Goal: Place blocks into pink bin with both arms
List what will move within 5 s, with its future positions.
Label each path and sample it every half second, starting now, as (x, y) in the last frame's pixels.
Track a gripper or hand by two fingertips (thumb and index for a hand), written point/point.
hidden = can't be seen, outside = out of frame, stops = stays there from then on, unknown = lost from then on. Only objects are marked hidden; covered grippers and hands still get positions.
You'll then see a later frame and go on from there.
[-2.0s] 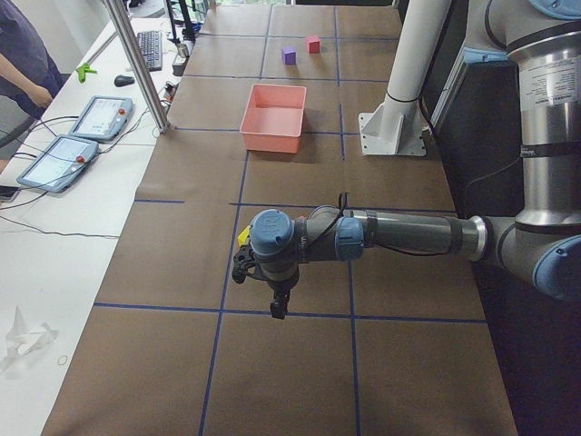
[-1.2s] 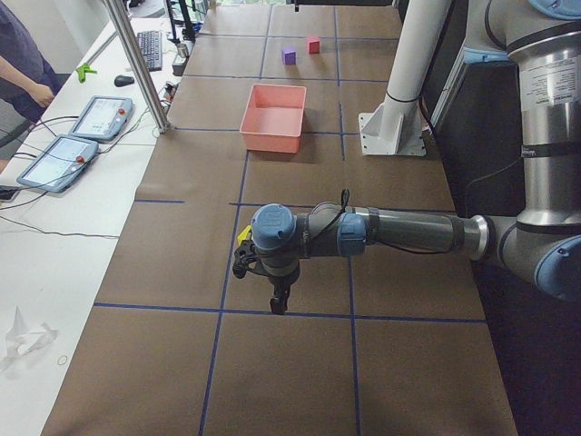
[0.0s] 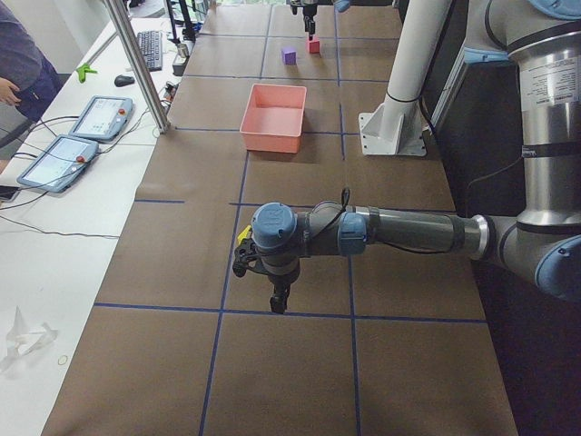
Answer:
red block: (313, 45) (313, 45) (313, 45) (310, 44) (299, 43) (282, 57) (269, 94) (266, 113) stops
hand on the left: (18, 89)/(20, 101) (5, 89)/(3, 93) (23, 73)/(25, 81) (39, 65)/(43, 75) (50, 73)/(51, 82) (55, 86)/(59, 94) (56, 91)/(62, 98) stops
robot's left gripper: (283, 307)/(291, 275) (283, 306)/(291, 274) (283, 306)/(291, 274) (283, 305)/(291, 273) (282, 305)/(291, 273) (281, 302)/(290, 270) (274, 288)/(285, 257) (244, 262)/(262, 236) (237, 243)/(256, 222) (221, 244)/(240, 225) (229, 242)/(245, 223)
robot's right gripper: (313, 41)/(309, 33) (316, 45)/(312, 36) (318, 47)/(313, 39) (317, 49)/(314, 43) (303, 47)/(300, 42) (283, 59)/(284, 53) (275, 86)/(280, 78) (270, 88)/(276, 77) (265, 63)/(268, 53) (270, 28)/(266, 19) (278, 13)/(272, 4)

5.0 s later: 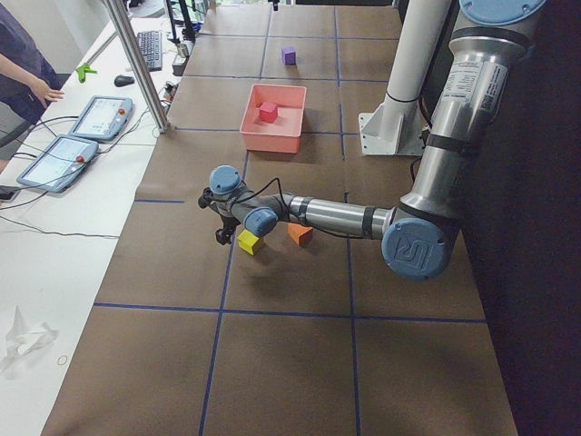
yellow block: (251, 240) (252, 240) (252, 236) (252, 224) (251, 212) (253, 186) (260, 129) (264, 112) (267, 120) stops
hand on the right: outside outside outside outside outside (84, 26)/(92, 31) (99, 21)/(106, 26) outside outside outside outside
robot's left gripper: (229, 243)/(246, 224) (239, 248)/(254, 228) (250, 244)/(263, 224) (252, 244)/(264, 225) (254, 235)/(263, 223) (244, 191)/(251, 179) (249, 127)/(252, 115) (269, 108)/(272, 92) stops
robot's right gripper: (278, 12)/(272, 4) (279, 11)/(274, 3) (280, 11)/(274, 3) (280, 12)/(275, 3) (280, 12)/(275, 4) (283, 12)/(277, 4) (284, 14)/(278, 6) (284, 24)/(279, 16) (290, 44)/(284, 36) (294, 53)/(289, 45) (297, 59)/(291, 50)

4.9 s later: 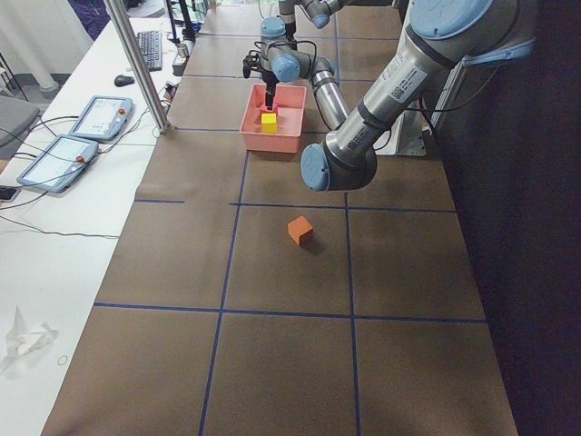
purple block: hidden hidden hidden hidden (283, 78) (286, 89) (289, 101) stops
hand on the left: outside (88, 11)/(90, 19) (81, 11)/(82, 19) (70, 10)/(70, 19) (59, 10)/(58, 18) (45, 19)/(43, 27) (30, 29)/(28, 36) (22, 32)/(20, 38) (17, 31)/(14, 37) (12, 30)/(9, 36) outside
hand on the right: outside outside outside outside outside outside (96, 5)/(100, 8) (99, 10)/(103, 13) (104, 18)/(108, 21) (109, 26)/(113, 29) (109, 26)/(113, 30)
robot's left gripper: (270, 110)/(273, 94) (270, 112)/(273, 95) (271, 126)/(278, 110) (264, 154)/(277, 138) (261, 179)/(278, 163) (261, 182)/(279, 166) (264, 192)/(282, 176) (271, 213)/(289, 197) (280, 224)/(298, 208) (289, 231)/(308, 216) (295, 235)/(312, 220)
robot's right gripper: (296, 58)/(291, 49) (295, 60)/(290, 53) (284, 63)/(282, 57) (277, 61)/(277, 55) (286, 82)/(289, 75) (299, 95)/(303, 83) (299, 83)/(301, 71) (295, 63)/(293, 53) (294, 54)/(291, 44) stops

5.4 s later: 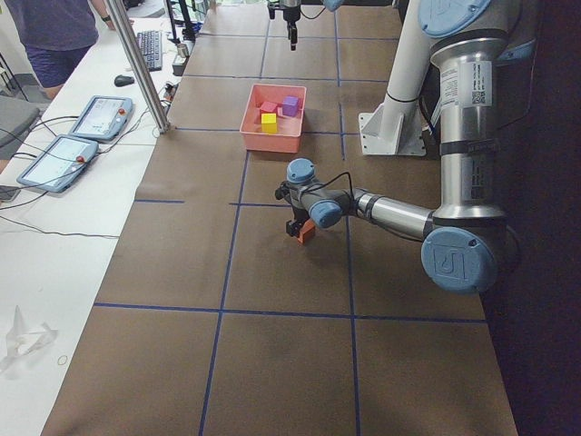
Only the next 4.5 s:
orange block: (303, 230) (304, 224) (294, 193) (279, 148) (274, 133) stops
hand on the right: (109, 26)/(113, 30) (109, 26)/(113, 30) (109, 26)/(113, 30) (109, 26)/(113, 30) (109, 26)/(114, 31) (108, 26)/(114, 32) (107, 27)/(115, 32) (68, 50)/(75, 58) (49, 34)/(51, 41) (32, 16)/(29, 20)
robot's left gripper: (298, 236)/(315, 222) (301, 230)/(312, 221) (289, 211)/(300, 203) (270, 159)/(278, 150) (274, 118)/(279, 108) (275, 111)/(281, 98) (275, 118)/(283, 102) (259, 145)/(271, 130) (234, 193)/(251, 176) (236, 272)/(253, 246)
robot's right gripper: (295, 51)/(292, 41) (292, 46)/(289, 36) (288, 35)/(284, 25) (292, 19)/(286, 10) (301, 7)/outside (304, 3)/outside outside outside outside outside

